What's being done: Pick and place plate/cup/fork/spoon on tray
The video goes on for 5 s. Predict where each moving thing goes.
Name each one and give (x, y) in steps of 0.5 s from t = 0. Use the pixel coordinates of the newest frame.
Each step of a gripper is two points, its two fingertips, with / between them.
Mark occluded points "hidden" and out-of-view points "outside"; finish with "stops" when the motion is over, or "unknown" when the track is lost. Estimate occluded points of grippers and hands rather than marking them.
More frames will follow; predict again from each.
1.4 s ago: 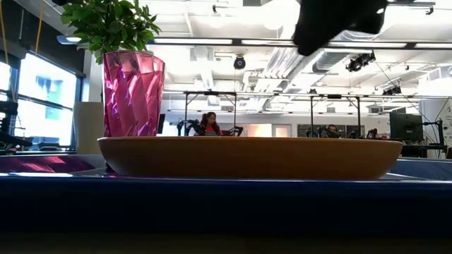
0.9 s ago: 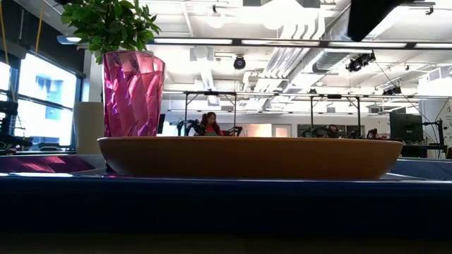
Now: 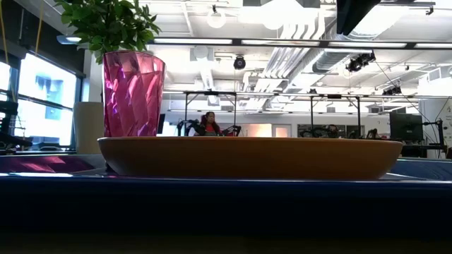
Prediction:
wooden-handled knife: hidden hidden hidden hidden hidden hidden hidden hidden hidden (317, 127) (298, 95)
robot's right gripper: (341, 35)/(345, 36) (340, 55)/(348, 55) (332, 64)/(339, 65) (330, 109)/(338, 110) (337, 133)/(346, 134) (340, 149)/(350, 150) (342, 162)/(352, 162) (344, 167)/(349, 167) (333, 158)/(334, 158) (308, 127)/(310, 127) (288, 96)/(290, 96)

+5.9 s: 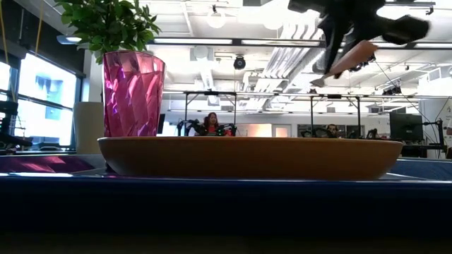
wooden-handled knife: (346, 64) (406, 86) (413, 141) (413, 167) (413, 173) stops
robot's right gripper: (329, 75)/(331, 76) (372, 102)/(375, 102) (385, 144)/(388, 145) (391, 172)/(394, 172) (395, 176)/(399, 176) (396, 179)/(404, 179) (392, 180)/(407, 180) (391, 178)/(406, 179) (396, 171)/(411, 171) (393, 140)/(408, 141) (433, 92)/(447, 93)

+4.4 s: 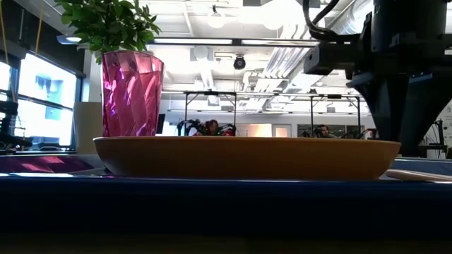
robot's right gripper: (392, 149)/(406, 149) (418, 101)/(433, 102) outside outside outside outside outside outside outside outside outside

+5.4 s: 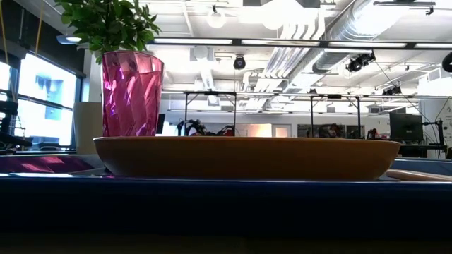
wooden-handled fork: hidden hidden (439, 107) (425, 107) (420, 123) (421, 142) (422, 161) (422, 172) stops
robot's right gripper: outside outside outside (417, 110)/(419, 111) (410, 127)/(411, 127) (417, 162)/(419, 163) (426, 179)/(427, 179) (422, 180)/(433, 180) (423, 180)/(435, 180) (420, 179)/(433, 180) (430, 179)/(443, 180)

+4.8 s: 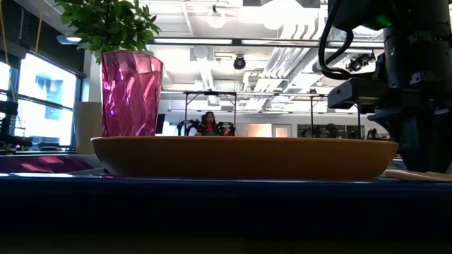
robot's left gripper: outside outside outside outside outside outside outside outside outside outside (96, 11)/(97, 5)
robot's right gripper: (421, 179)/(433, 179) (432, 180)/(446, 180) (436, 179)/(450, 180) (435, 179)/(449, 180) (435, 179)/(449, 180) (436, 179)/(450, 180) (434, 179)/(450, 180) (428, 179)/outside (424, 172)/(451, 173) (354, 97)/(373, 106) (292, 33)/(302, 47)

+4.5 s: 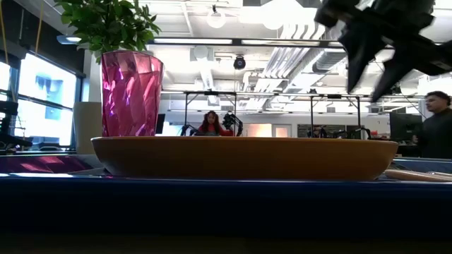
robot's left gripper: outside (96, 11)/(97, 5) (106, 26)/(103, 20) (103, 52)/(99, 46) (105, 63)/(100, 58) stops
robot's right gripper: (354, 97)/(373, 106) (292, 33)/(302, 47) (274, 13)/(282, 28) (270, 6)/(277, 21) outside outside outside/(350, 6) (355, 33)/(351, 44) (356, 44)/(350, 54) (355, 57)/(349, 65) (357, 41)/(353, 49)

